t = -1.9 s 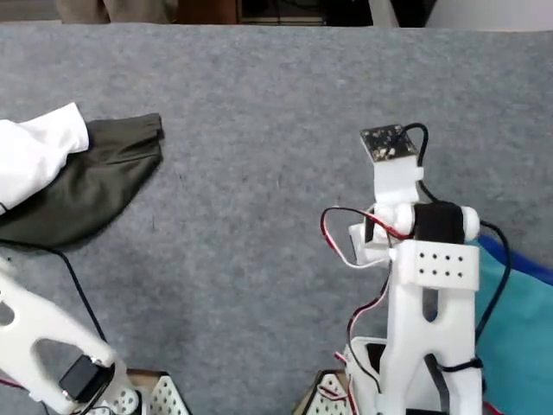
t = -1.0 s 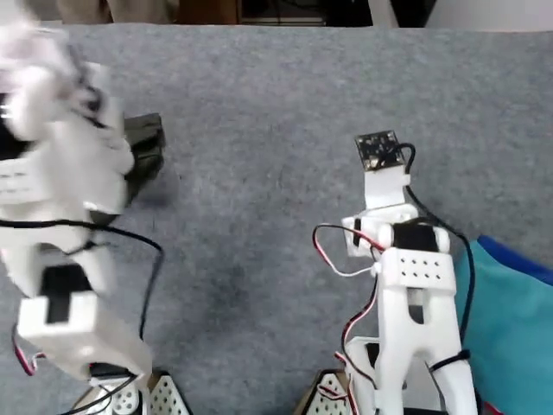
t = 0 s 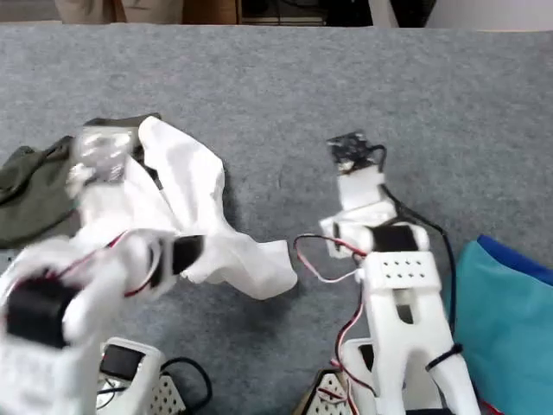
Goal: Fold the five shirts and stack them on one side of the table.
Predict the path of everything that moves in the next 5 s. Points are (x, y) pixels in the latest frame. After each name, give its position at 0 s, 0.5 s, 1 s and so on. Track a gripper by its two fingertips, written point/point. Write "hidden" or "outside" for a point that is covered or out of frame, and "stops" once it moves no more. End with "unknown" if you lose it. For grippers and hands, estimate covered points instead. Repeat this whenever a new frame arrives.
white T-shirt with cartoon print: (180, 216) (180, 216) (180, 216) (180, 216) (180, 216) (180, 216) (180, 216) (185, 215) (206, 200) (232, 181) (233, 184)
left gripper: (137, 252)/(160, 252) (93, 262)/(115, 258) (50, 271)/(71, 263) (50, 271)/(71, 263) (50, 271)/(71, 263) (54, 275)/(74, 266) (54, 276)/(75, 267) (54, 275)/(75, 266) (50, 266)/(71, 257) (58, 247)/(79, 239) (123, 261)/(145, 261)
right gripper: (355, 235)/(369, 232) (311, 238)/(329, 232) (266, 241)/(289, 233) (270, 240)/(289, 233) (267, 240)/(289, 232) (275, 252)/(296, 241) (280, 249)/(290, 244) (282, 205)/(290, 202) (326, 142)/(334, 141) (382, 105)/(391, 105) (367, 127)/(376, 129)

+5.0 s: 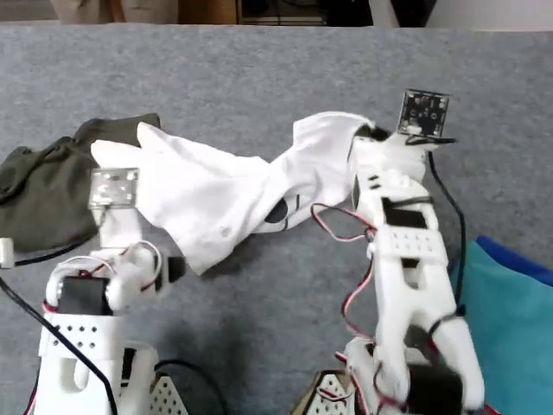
left gripper: (123, 261)/(145, 261) (143, 264)/(165, 269) (159, 253)/(184, 260) (173, 243)/(200, 251) (181, 237)/(200, 243) (187, 233)/(198, 237) (181, 239)/(200, 246) (176, 243)/(203, 252) (178, 246)/(200, 254) (182, 251)/(196, 258) (182, 252)/(209, 262)
right gripper: (367, 127)/(376, 129) (368, 143)/(376, 144) stops

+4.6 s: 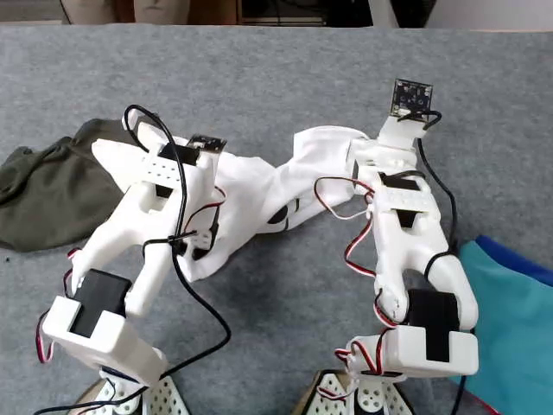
white T-shirt with cartoon print: (233, 190) (233, 190) (233, 189) (231, 184) (244, 156) (270, 130) (247, 172) (224, 215) (200, 258) (203, 263) (203, 268)
left gripper: (182, 252)/(195, 259) (182, 252)/(205, 261) (183, 247)/(191, 252) (181, 222)/(190, 227) (156, 149)/(164, 150) (7, 93)/(17, 91) (36, 98)/(45, 96) (65, 103)/(73, 101) (93, 107)/(100, 105) (57, 165)/(64, 163) (40, 221)/(47, 219)
right gripper: (368, 141)/(376, 142) (368, 141)/(376, 142) (368, 141)/(376, 142) (368, 141)/(376, 142) (409, 73)/(420, 74) (512, 40)/(531, 41) (475, 32)/(492, 32) (437, 24)/(452, 24) (400, 16)/(413, 16) (258, 168)/(275, 158) (207, 212)/(224, 201)

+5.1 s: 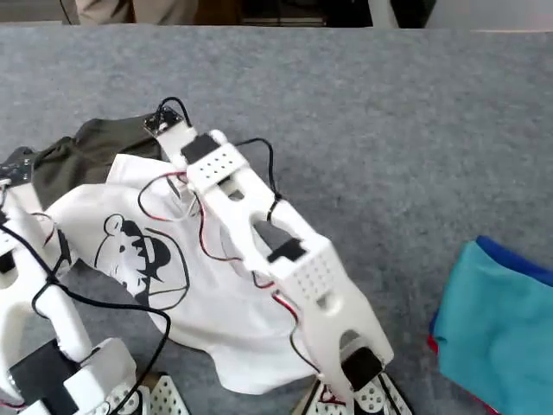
white T-shirt with cartoon print: (203, 269) (218, 277) (232, 284) (244, 290) stops
left gripper: (38, 232)/(45, 230) (65, 251)/(72, 252) (92, 271)/(99, 274) (114, 288)/(120, 291) stops
right gripper: (201, 215)/(218, 204) (238, 234)/(254, 224) (274, 252)/(291, 243) (304, 261)/(321, 253) (300, 227)/(320, 220) (264, 182)/(285, 173) (239, 192)/(261, 182) (240, 196)/(257, 187) (247, 198)/(257, 193) (251, 204)/(259, 200) (247, 207)/(256, 202)

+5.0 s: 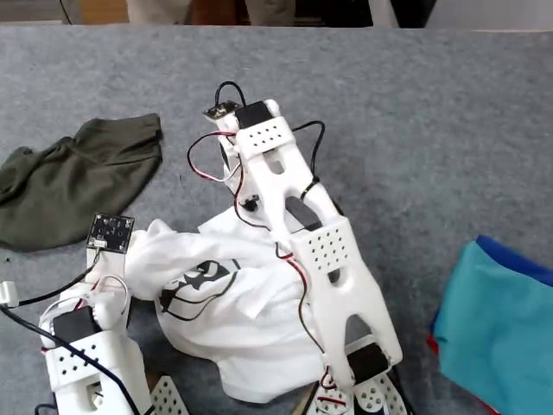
white T-shirt with cartoon print: (244, 290) (244, 290) (242, 282) (260, 239) (278, 197) (290, 184) (291, 212) (298, 188) (282, 169) stops
left gripper: (113, 290)/(120, 290) (113, 290)/(120, 290) (110, 282)/(117, 282) outside outside outside outside (83, 129)/(93, 129) (109, 75)/(118, 74) (152, 43)/(159, 43) (172, 46)/(179, 46)
right gripper: (247, 207)/(256, 202) (248, 204)/(256, 201) (245, 172)/(253, 169) outside outside outside outside (503, 5)/(519, 4) (421, 4)/(433, 3) (388, 17)/(397, 16) (378, 23)/(387, 22)

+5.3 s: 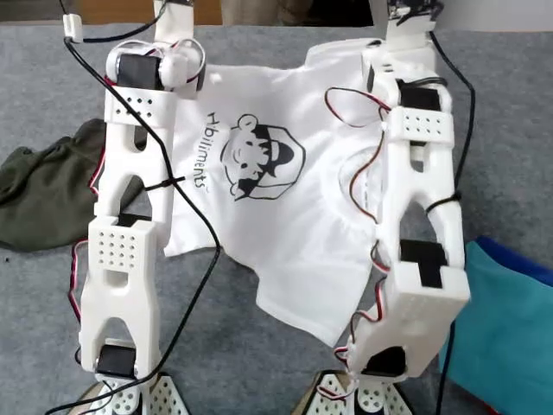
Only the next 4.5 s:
white T-shirt with cartoon print: (283, 180) (284, 188) (284, 201) (278, 210) (264, 217) (242, 212) (225, 192) (207, 172) (223, 166) (288, 183)
olive green shirt: (71, 183) (71, 183) (71, 183) (70, 184) (59, 186) (39, 192) (25, 201) (10, 211) (2, 216) (2, 216)
left gripper: (184, 67)/(191, 67) (183, 102)/(190, 104) (182, 134)/(190, 136) (149, 162)/(157, 163) (104, 182)/(112, 180) (74, 169)/(82, 166) (73, 127)/(81, 124) (72, 84)/(80, 82) (67, 85)/(76, 83) (56, 150)/(68, 149)
right gripper: (376, 42)/(385, 41) (385, 69)/(392, 67) (366, 102)/(374, 100) (328, 119)/(336, 116) (262, 138)/(269, 133) (215, 139)/(223, 134) (248, 100)/(256, 96) (281, 61)/(290, 58) (347, 43)/(358, 40) (462, 54)/(477, 51)

